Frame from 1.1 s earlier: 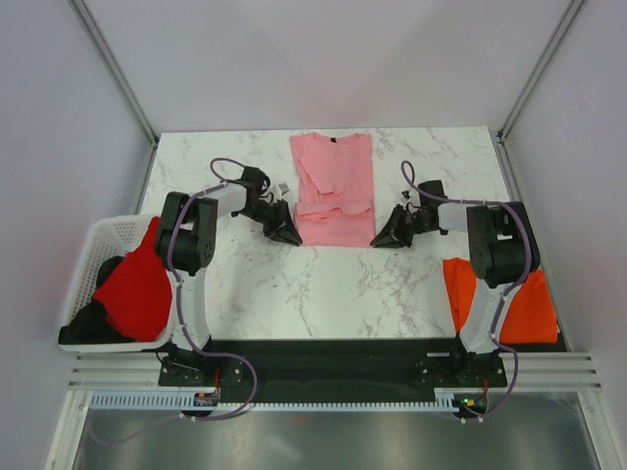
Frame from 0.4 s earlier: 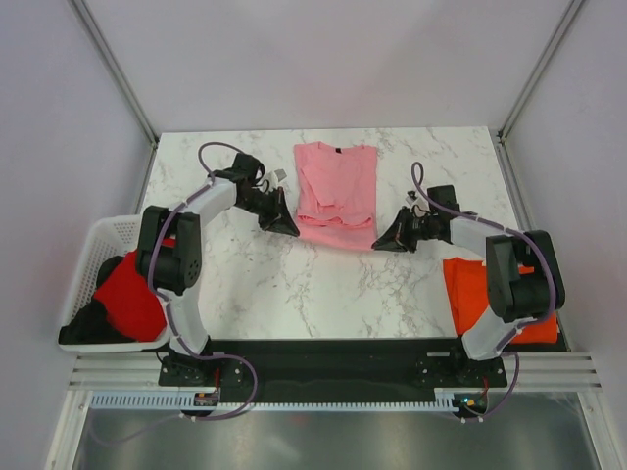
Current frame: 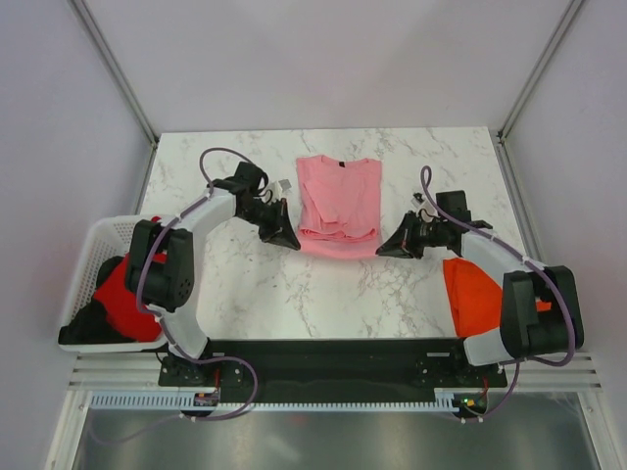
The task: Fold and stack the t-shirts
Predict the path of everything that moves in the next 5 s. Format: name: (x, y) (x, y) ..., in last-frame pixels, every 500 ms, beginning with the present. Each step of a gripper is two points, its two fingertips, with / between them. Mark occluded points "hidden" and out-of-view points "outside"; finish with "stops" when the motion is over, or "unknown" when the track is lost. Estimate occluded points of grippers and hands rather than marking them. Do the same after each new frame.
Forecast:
pink t-shirt: (339, 207) (339, 210) (339, 209) (340, 205) (341, 194) (341, 191) (341, 191) (343, 192) (343, 192) (343, 192) (346, 199)
robot's left gripper: (299, 247)/(299, 247) (297, 242)/(297, 242) (296, 241)/(296, 241) (304, 201)/(304, 201) (306, 171)/(306, 171) (288, 160)/(302, 161) (319, 197)/(324, 197) (323, 211)/(327, 210) stops
robot's right gripper: (378, 252)/(378, 252) (380, 253)/(380, 253) (381, 252)/(381, 252) (384, 200)/(384, 200) (378, 167)/(378, 167) (378, 162)/(388, 168) (377, 181)/(387, 190) (374, 183)/(383, 192) (364, 185)/(372, 193) (358, 188)/(363, 194) (361, 198)/(361, 198)

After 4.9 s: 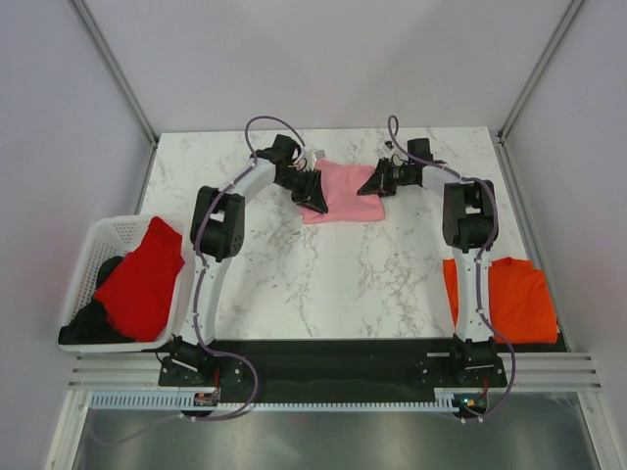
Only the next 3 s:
pink t-shirt: (344, 193) (357, 227) (412, 271) (452, 289) (481, 295) (486, 299) (488, 301)
robot's left gripper: (324, 212)/(328, 212) (296, 183)/(302, 183) (291, 197)/(297, 197) (291, 187)/(297, 188) (296, 189)/(303, 190) (300, 189)/(306, 190) (293, 185)/(301, 188)
robot's right gripper: (359, 195)/(360, 196) (381, 227)/(381, 227) (428, 257)/(429, 257) (468, 281)/(469, 281) (502, 286)/(502, 286) (514, 298)/(514, 298) (513, 295)/(550, 297)

